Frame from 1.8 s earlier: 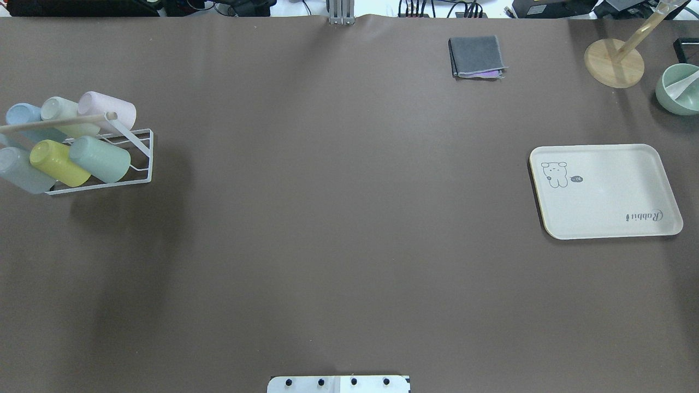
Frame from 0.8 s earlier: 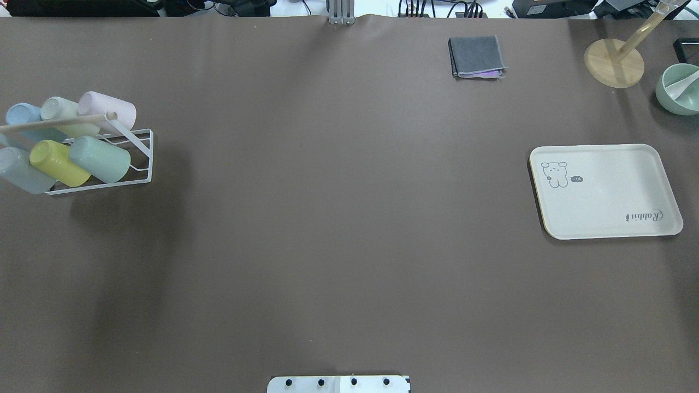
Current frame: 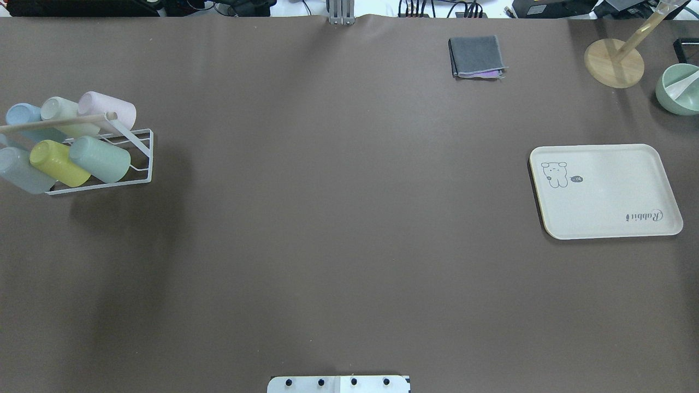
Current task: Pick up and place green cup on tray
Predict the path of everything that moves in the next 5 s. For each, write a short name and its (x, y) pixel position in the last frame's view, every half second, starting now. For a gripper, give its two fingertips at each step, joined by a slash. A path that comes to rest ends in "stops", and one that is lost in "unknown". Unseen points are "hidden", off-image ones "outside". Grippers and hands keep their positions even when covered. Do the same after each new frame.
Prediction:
white rectangular tray: (606, 191) (606, 191) (606, 191) (606, 191) (606, 191) (606, 191) (606, 191) (606, 191) (601, 192) (560, 187) (514, 182)
robot's left gripper: outside outside outside outside outside outside outside outside outside (22, 161)/(54, 214) (70, 158)/(87, 212)
robot's right gripper: outside outside outside (696, 175)/outside (674, 156)/outside (657, 165)/(686, 168) (651, 171)/(673, 173) (655, 175)/(666, 176) (657, 176)/(663, 177) (655, 174)/(656, 174) (615, 165)/(616, 166)

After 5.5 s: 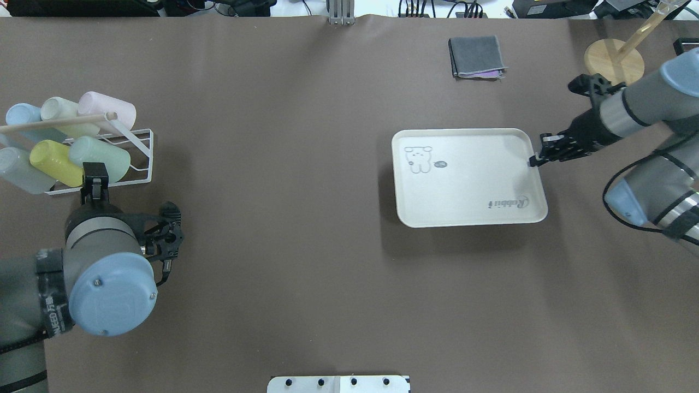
white rectangular tray: (470, 177) (406, 186) (355, 186) (322, 182) (321, 190) stops
robot's left gripper: (90, 173)/(91, 224) (95, 164)/(74, 206) (98, 165)/(69, 201) (101, 165)/(68, 196) (101, 161)/(65, 190) (103, 156)/(69, 183) (114, 148)/(78, 174) (116, 143)/(81, 168) (112, 139)/(78, 165) (111, 139)/(80, 163) (112, 135)/(87, 154)
robot's right gripper: (537, 162)/(538, 162) (446, 168)/(448, 168) (404, 165)/(406, 165) (386, 165)/(387, 165) (389, 173)/(392, 173) (400, 167)/(421, 168) (453, 140)/(495, 138) (567, 116)/(608, 105) (689, 133)/outside outside outside

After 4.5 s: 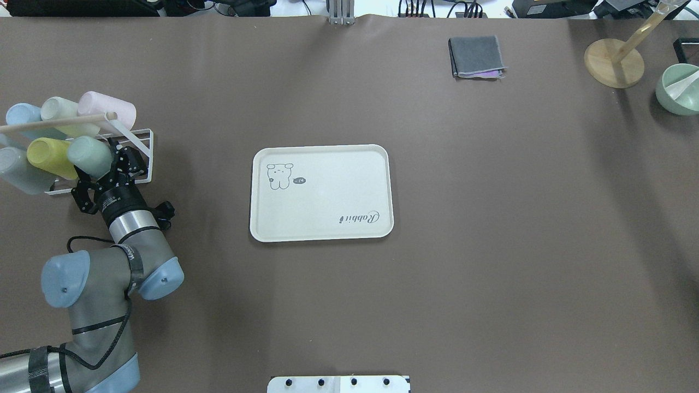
green cup: (92, 157) (96, 150) (84, 138) (50, 123) (16, 105) (22, 109) (91, 144) (174, 160) (259, 144) (308, 144) (327, 157)
robot's left gripper: (111, 139)/(80, 163) (112, 136)/(86, 155) (96, 120)/(67, 139) (67, 113)/(36, 132) (44, 88)/(12, 111) (19, 77)/(4, 111) (71, 128)/(83, 164) (179, 148)/(198, 177) (253, 132)/(274, 157) (309, 129)/(330, 152) (325, 149)/(345, 171)

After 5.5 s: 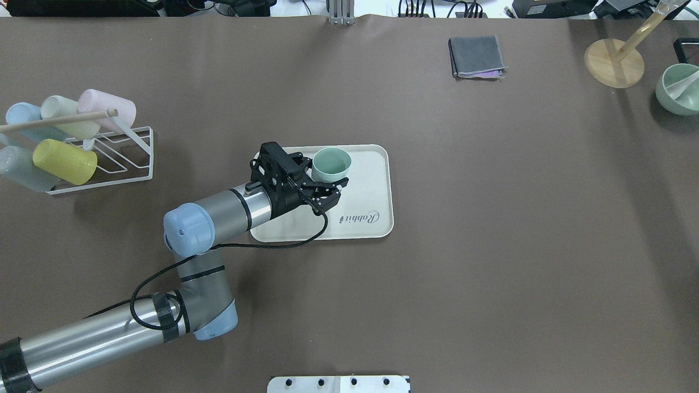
green cup: (331, 168) (325, 174) (320, 179) (314, 185) stops
robot's left gripper: (328, 160)/(348, 180) (324, 163)/(343, 183) (323, 163)/(341, 183) (316, 163)/(338, 187) (300, 164)/(324, 192) (295, 141)/(322, 170) (291, 63)/(327, 92) (257, 13)/(304, 44) (119, 12)/(166, 38) outside outside

